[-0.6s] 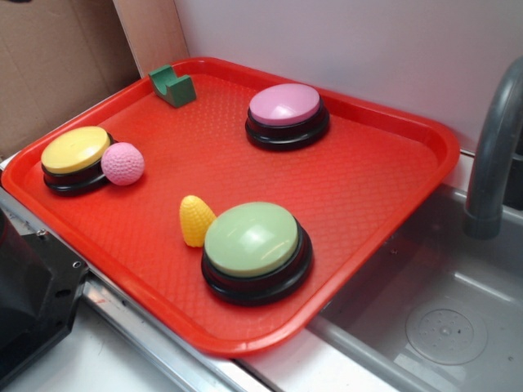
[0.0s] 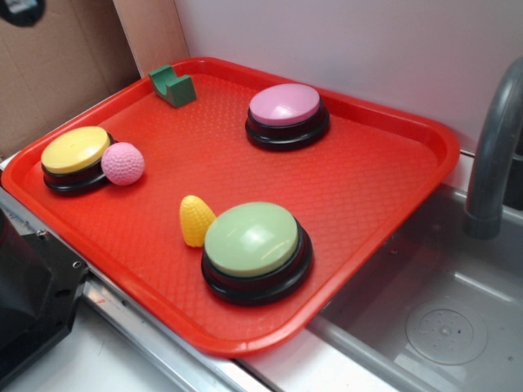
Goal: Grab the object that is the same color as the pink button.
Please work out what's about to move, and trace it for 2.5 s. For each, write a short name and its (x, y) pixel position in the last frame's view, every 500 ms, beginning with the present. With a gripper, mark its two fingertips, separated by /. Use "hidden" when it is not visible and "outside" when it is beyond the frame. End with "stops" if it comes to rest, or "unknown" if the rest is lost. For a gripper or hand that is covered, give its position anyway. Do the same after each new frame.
robot's right gripper: (5, 7)/(39, 20) (65, 63)/(75, 83) (114, 122)/(114, 153) (125, 120)/(114, 160) (143, 146)/(120, 185) (147, 162)/(129, 189)

